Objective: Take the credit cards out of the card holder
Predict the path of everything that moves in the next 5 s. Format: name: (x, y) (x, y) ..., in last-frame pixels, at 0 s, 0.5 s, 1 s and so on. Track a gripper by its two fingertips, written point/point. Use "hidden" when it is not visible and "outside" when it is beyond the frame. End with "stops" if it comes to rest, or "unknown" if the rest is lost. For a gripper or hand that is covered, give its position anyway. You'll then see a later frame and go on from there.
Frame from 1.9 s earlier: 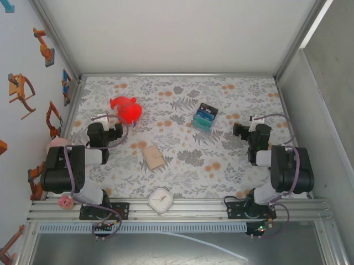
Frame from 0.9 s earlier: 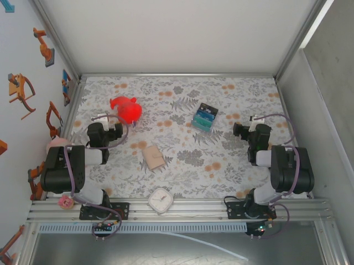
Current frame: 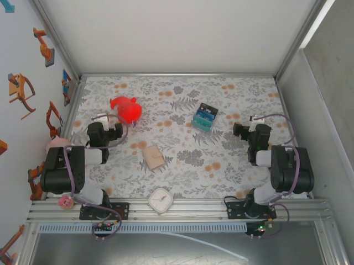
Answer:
beige card holder: (153, 157) (153, 157) (153, 157) (153, 157) (153, 157) (153, 157) (153, 157) (153, 157) (153, 157) (156, 153) (160, 147)
robot's left gripper: (99, 125)/(118, 124) (92, 119)/(112, 117) (97, 125)/(116, 120) (117, 142)/(136, 138) (138, 150)/(157, 150) (143, 155)/(162, 156) (146, 157)/(165, 158) (140, 155)/(159, 159) (141, 157)/(159, 159) (143, 158)/(159, 159) (147, 154)/(159, 155)
robot's right gripper: (239, 123)/(257, 125) (242, 120)/(260, 123) (242, 117)/(261, 121) (230, 120)/(251, 124) (226, 123)/(246, 126) (225, 124)/(246, 127) (225, 125)/(246, 128) (225, 125)/(246, 128) (225, 125)/(246, 128) (224, 127)/(244, 130) (216, 127)/(236, 131)

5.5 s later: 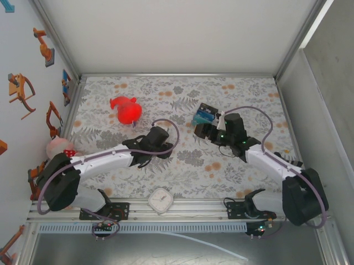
beige card holder: (165, 141) (169, 135) (170, 135) (170, 135) (174, 133) (177, 133) (175, 135) (174, 134) (174, 134) (174, 134) (169, 132)
robot's left gripper: (157, 143)/(169, 147) (164, 136)/(175, 143) (167, 136)/(177, 143) (166, 135)/(178, 144) (155, 129)/(172, 138) (158, 130)/(167, 136) (168, 136)/(172, 143) (171, 141)/(172, 146) (172, 141)/(173, 145) (172, 142)/(173, 143) (167, 139)/(169, 140)
robot's right gripper: (195, 130)/(206, 135) (179, 130)/(186, 134) (173, 130)/(179, 132) (173, 131)/(174, 131) (177, 130)/(178, 130) (180, 126)/(181, 126) (178, 127)/(178, 126) (178, 126)/(179, 125) (178, 126)/(179, 125) (178, 126)/(179, 126) (182, 126)/(186, 125)

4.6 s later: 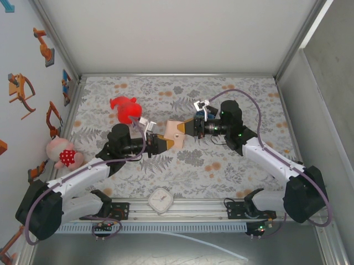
beige card holder: (174, 134) (168, 131) (163, 129) stops
robot's left gripper: (172, 142)/(173, 143) (164, 138)/(165, 139) (161, 134)/(162, 135) stops
robot's right gripper: (178, 127)/(179, 126) (184, 126)/(188, 126) (173, 126)/(180, 126) (164, 131)/(172, 130) (166, 128)/(174, 127) (167, 127)/(170, 127) (169, 126)/(172, 126) (166, 127)/(174, 125) (166, 126)/(172, 125) (175, 125)/(175, 125) (179, 125)/(188, 124)

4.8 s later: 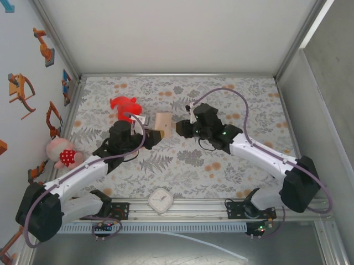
beige card holder: (163, 126) (165, 128) (166, 129) (165, 127) (165, 125) (166, 123) (166, 123) (167, 122) (168, 122) (168, 125) (172, 127)
robot's left gripper: (161, 133)/(163, 133) (164, 136)/(165, 137) (164, 137)/(165, 137) (163, 135)/(164, 136) (164, 133)/(165, 134) (165, 132)/(166, 133) (165, 131)/(166, 132) (166, 132)/(167, 132) (168, 131)/(168, 132) (167, 131)/(170, 134) (168, 129)/(174, 134)
robot's right gripper: (177, 126)/(182, 125) (174, 126)/(183, 124) (172, 127)/(178, 125) (174, 126)/(178, 124) (176, 126)/(179, 125) (176, 124)/(178, 123) (176, 124)/(178, 123) (176, 126)/(178, 126) (176, 126)/(178, 125) (175, 129)/(175, 129) (180, 130)/(180, 130)

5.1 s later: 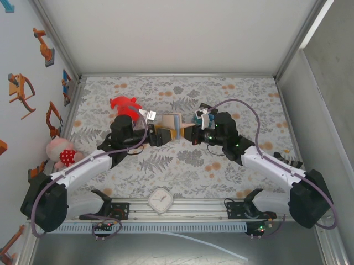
beige card holder: (173, 126) (174, 127) (173, 128) (174, 129) (177, 130) (177, 130) (178, 131) (178, 129) stops
robot's left gripper: (168, 130)/(175, 135) (170, 129)/(179, 134) (170, 131)/(175, 133) (172, 133)/(173, 133) (174, 132)/(174, 132) (175, 134)/(175, 134) (177, 134)/(177, 134) stops
robot's right gripper: (180, 131)/(181, 130) (182, 131)/(183, 131) (186, 130)/(186, 130) (180, 133)/(185, 131) (178, 137)/(189, 131) (177, 138)/(190, 130) (178, 138)/(190, 131) (181, 134)/(189, 129) (182, 134)/(191, 128) stops

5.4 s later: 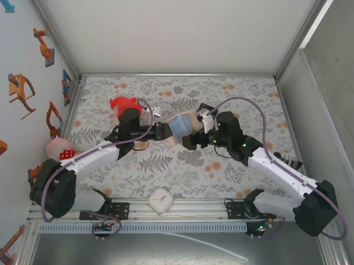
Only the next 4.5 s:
robot's left gripper: (178, 131)/(178, 131) (178, 131)/(178, 131) (178, 131)/(178, 131) (178, 132)/(179, 132) (179, 131)/(179, 131) (179, 132)/(179, 132) (178, 130)/(181, 130) (178, 130)/(182, 130) (182, 131)/(186, 133) (181, 135)/(182, 135)
robot's right gripper: (181, 137)/(193, 129) (181, 137)/(192, 130) (185, 133)/(194, 128) (189, 130)/(198, 126) (189, 127)/(197, 124) (192, 127)/(194, 126) (196, 125)/(196, 125) (196, 125)/(196, 125) (195, 125)/(196, 125) (197, 128)/(199, 128)

